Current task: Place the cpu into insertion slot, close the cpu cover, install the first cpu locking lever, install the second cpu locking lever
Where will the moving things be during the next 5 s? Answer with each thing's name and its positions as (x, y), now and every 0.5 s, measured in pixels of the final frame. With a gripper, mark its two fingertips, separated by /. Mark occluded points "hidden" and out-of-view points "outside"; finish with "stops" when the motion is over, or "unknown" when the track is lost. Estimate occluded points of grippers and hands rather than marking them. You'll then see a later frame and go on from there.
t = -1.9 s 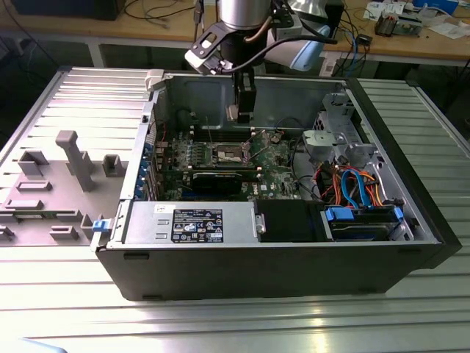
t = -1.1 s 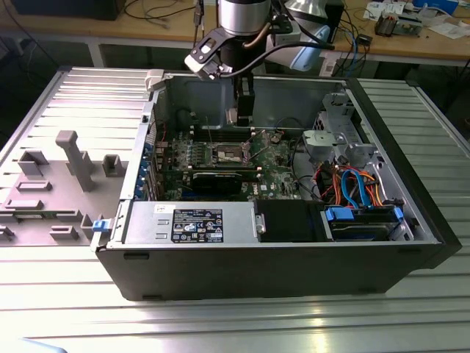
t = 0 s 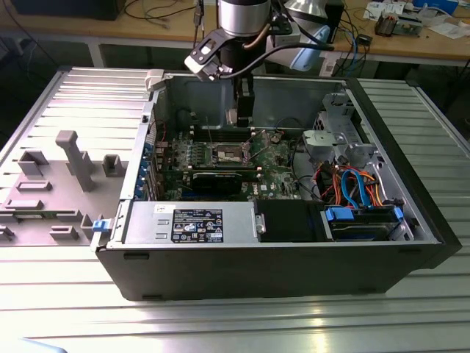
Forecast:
square silver cpu: (238, 118) (238, 119) (237, 120) (237, 121) (237, 122) (237, 122) (237, 123) (237, 124) stops

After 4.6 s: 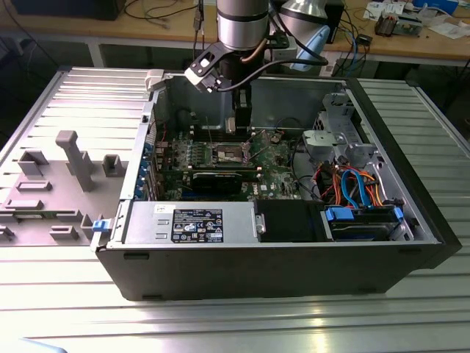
square silver cpu: (236, 126) (236, 128) (234, 130) (233, 133) (233, 134) (233, 135) (233, 136) (233, 136) (232, 137) (231, 140) (230, 142)
gripper: (240, 134)/(239, 119) (240, 134)/(239, 120) (237, 137)/(236, 123) (236, 141)/(235, 126) (236, 143)/(234, 129) (236, 144)/(234, 129) (236, 144)/(234, 130) (236, 144)/(234, 130) (236, 144)/(234, 130) (234, 147)/(233, 133) (232, 149)/(231, 135)

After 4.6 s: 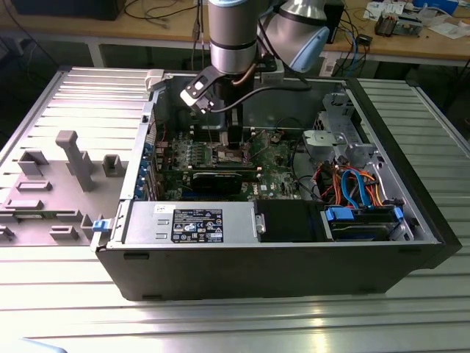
gripper: (233, 148)/(232, 134) (232, 150)/(231, 136) (232, 153)/(231, 139) (232, 153)/(231, 140) (232, 154)/(231, 140) stops

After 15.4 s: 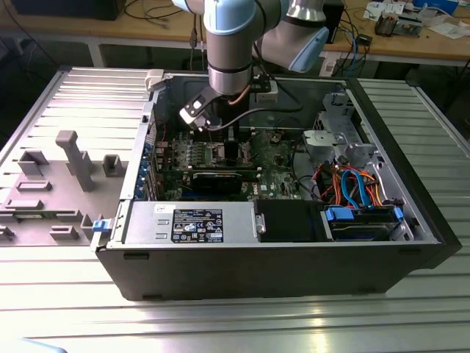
gripper: (231, 163)/(230, 145) (231, 162)/(230, 145) (231, 162)/(230, 144) (230, 161)/(230, 144) (230, 161)/(230, 144) (231, 161)/(230, 144) (231, 161)/(230, 144) (230, 157)/(230, 146) (230, 152)/(230, 150) stops

